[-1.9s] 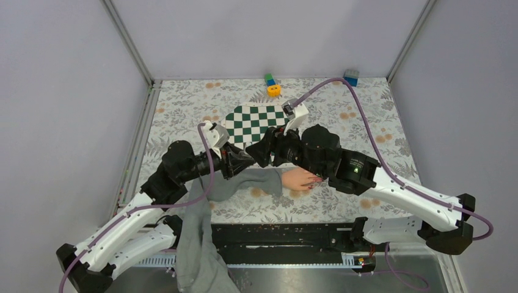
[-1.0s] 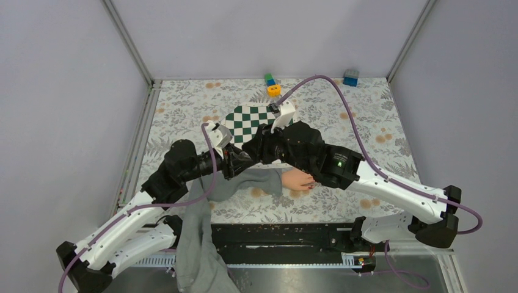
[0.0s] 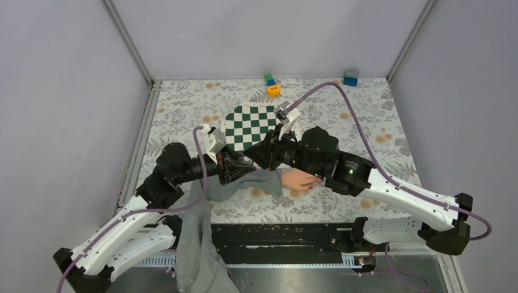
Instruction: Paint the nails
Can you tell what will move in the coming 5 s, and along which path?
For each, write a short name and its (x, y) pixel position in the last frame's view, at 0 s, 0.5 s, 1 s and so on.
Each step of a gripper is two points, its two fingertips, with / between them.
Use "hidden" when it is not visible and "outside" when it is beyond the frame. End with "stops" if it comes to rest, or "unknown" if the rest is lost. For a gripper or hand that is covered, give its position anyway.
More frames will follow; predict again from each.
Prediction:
clear nail polish bottle: (246, 162) (244, 178) (247, 176) (247, 164) (245, 157) (246, 157) (246, 158) (247, 160) (250, 170) (253, 177) (253, 173)
white nail polish brush cap: (246, 154) (246, 169) (250, 170) (250, 157) (248, 150) (248, 150) (248, 151) (249, 153) (252, 161) (255, 168) (256, 167)
robot's left gripper: (255, 163)/(256, 167) (257, 180)/(256, 186) (258, 181)/(257, 186) (255, 165)/(256, 170) (253, 156)/(255, 160) (254, 158)/(256, 162) (254, 159)/(256, 163) (256, 161)/(258, 165) (262, 171)/(262, 175) (261, 185)/(259, 190) (262, 181)/(260, 186)
robot's right gripper: (244, 151)/(247, 149) (243, 171)/(243, 167) (246, 190)/(250, 164) (255, 163)/(267, 146) (252, 152)/(264, 146) (246, 150)/(256, 147) (246, 148)/(251, 146) (249, 149)/(252, 148) (251, 158)/(253, 156) (249, 172)/(249, 169) (252, 178)/(256, 155)

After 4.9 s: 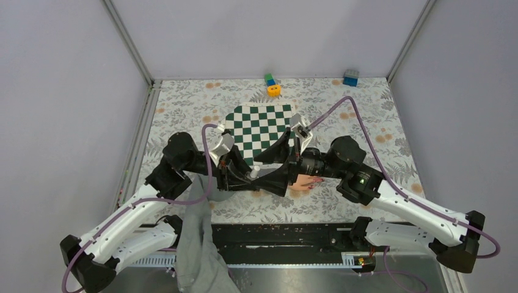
clear nail polish bottle: (253, 175) (251, 161) (247, 158) (247, 159) (248, 160) (248, 160) (250, 163) (251, 172) (250, 183) (252, 185) (254, 186)
white nail polish brush cap: (257, 168) (254, 154) (249, 151) (249, 151) hidden hidden (251, 158) (251, 163) (251, 174) (254, 176) (256, 177)
robot's left gripper: (262, 182)/(260, 187) (258, 164)/(259, 169) (254, 158)/(257, 162) (254, 159)/(256, 163) (255, 161)/(257, 165) (255, 161)/(257, 165) (256, 164)/(258, 168) (261, 178)/(261, 183) (260, 189)/(258, 194) stops
robot's right gripper: (251, 181)/(254, 158) (258, 157)/(270, 143) (251, 149)/(260, 145) (249, 149)/(257, 147) (247, 149)/(254, 147) (249, 149)/(252, 148) (249, 152)/(252, 150) (248, 166)/(250, 163) (247, 179)/(246, 175) (250, 179)/(249, 174) (252, 180)/(251, 175)

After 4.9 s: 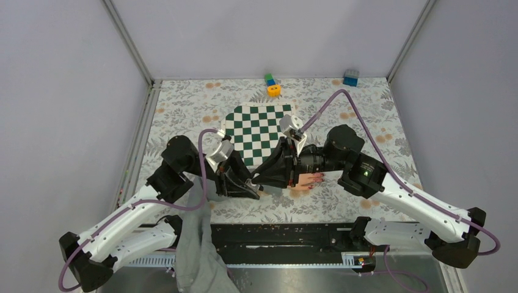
clear nail polish bottle: (253, 186) (255, 186) (252, 173) (243, 155) (242, 153) (241, 154) (241, 154) (242, 154) (246, 159) (250, 167) (252, 176)
white nail polish brush cap: (256, 176) (257, 178) (255, 167) (245, 148) (244, 146) hidden hidden hidden hidden (252, 158) (257, 166)
robot's left gripper: (263, 190)/(260, 196) (264, 190)/(261, 196) (260, 175)/(260, 180) (249, 153)/(252, 157) (249, 153)/(252, 157) (250, 154)/(253, 158) (249, 155)/(252, 158) (250, 155)/(253, 159) (251, 156)/(253, 160) (260, 171)/(260, 177) (261, 179)/(260, 185)
robot's right gripper: (252, 180)/(251, 175) (253, 182)/(252, 174) (265, 168)/(274, 145) (250, 154)/(263, 148) (246, 144)/(256, 141) (242, 144)/(251, 141) (242, 146)/(252, 143) (242, 145)/(249, 143) (246, 145)/(246, 145) (250, 160)/(250, 159) (251, 168)/(251, 167)

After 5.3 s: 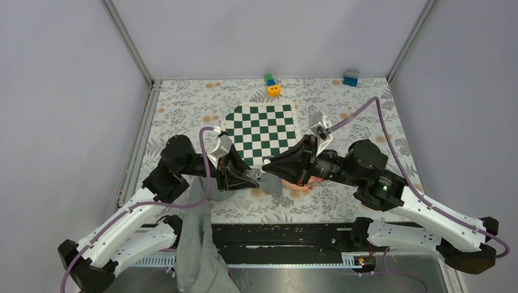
clear nail polish bottle: (254, 175) (252, 167) (229, 140) stops
white nail polish brush cap: (266, 163) (277, 148) (293, 147) (312, 162) (318, 167) (324, 173) (330, 179) stops
robot's left gripper: (261, 179)/(260, 184) (260, 170)/(260, 175) (237, 141)/(240, 144) stops
robot's right gripper: (263, 164)/(263, 162) (274, 147)/(275, 146) (293, 142)/(294, 142) (312, 153)/(313, 153) (328, 158)/(329, 158) (333, 166)/(334, 166) (333, 169)/(334, 169) stops

